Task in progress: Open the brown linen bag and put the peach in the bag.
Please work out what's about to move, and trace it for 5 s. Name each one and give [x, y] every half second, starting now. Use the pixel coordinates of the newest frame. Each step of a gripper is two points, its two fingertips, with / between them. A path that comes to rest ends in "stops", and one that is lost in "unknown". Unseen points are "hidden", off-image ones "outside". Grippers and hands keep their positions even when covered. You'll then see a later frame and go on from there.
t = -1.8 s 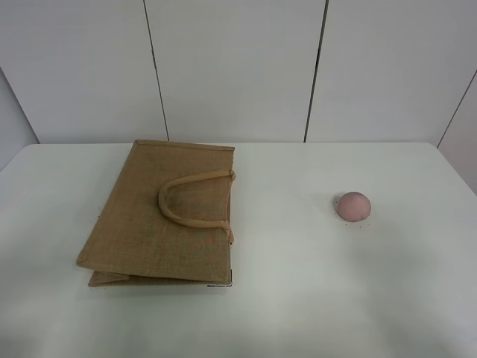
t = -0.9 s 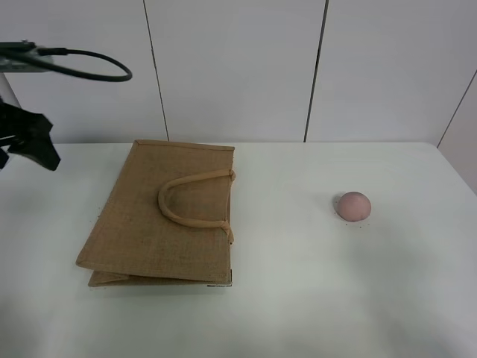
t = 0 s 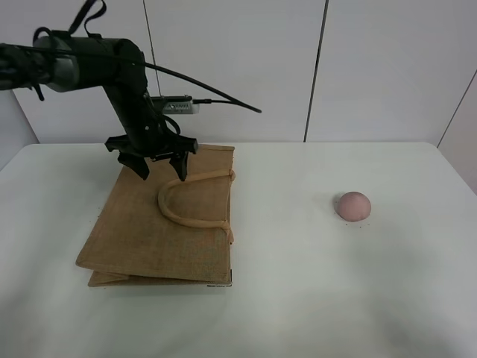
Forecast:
brown linen bag: [165, 215] [165, 215] [166, 216] [165, 216] [166, 212] [171, 196] [179, 185] [183, 183] stops
pink peach: [354, 207] [354, 207] [354, 207] [354, 207] [354, 207] [354, 207] [354, 207] [354, 207] [354, 207] [354, 201] [316, 132]
left gripper: [145, 179]/[183, 181] [151, 195]/[186, 198] [154, 205]/[184, 209] [156, 205]/[172, 208] [149, 139]/[158, 142] [127, 58]/[139, 62] [115, 32]/[128, 36] stops
right gripper: outside outside outside outside outside outside [412, 196]/[476, 191] [376, 194]/[429, 189] [338, 204]/[381, 201] [342, 205]/[364, 200] [312, 136]/[323, 128]

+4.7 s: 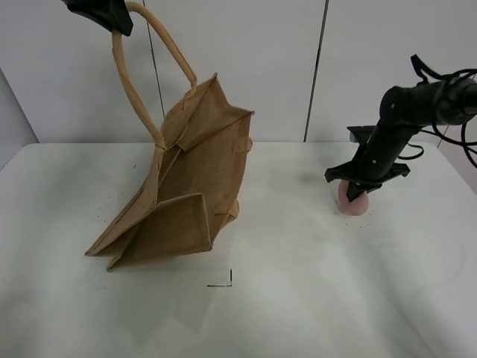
pink peach: [353, 198] [295, 100] [235, 136] [203, 162] [191, 183] [179, 190] [174, 189] stops
right gripper: [350, 201]/[359, 194] [291, 106]/[303, 97] [231, 143]/[241, 134] [198, 166]/[206, 152] [182, 179]/[189, 157] [203, 173]/[229, 151] [266, 152]/[307, 138] [340, 136]/[385, 132] [367, 152]/[418, 148] [424, 245]/[476, 240] outside

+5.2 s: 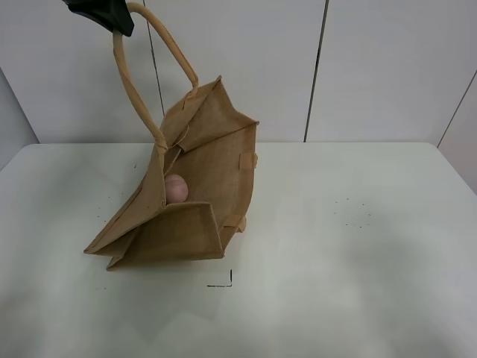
brown linen bag: [189, 186] [195, 206] [195, 213] stops
left gripper: [116, 32]/[130, 36] [148, 95]/[159, 99] [164, 146]/[187, 148] [151, 170]/[184, 173] [103, 164]/[141, 167] [50, 178]/[88, 178] [0, 216]/[34, 219] outside outside outside outside

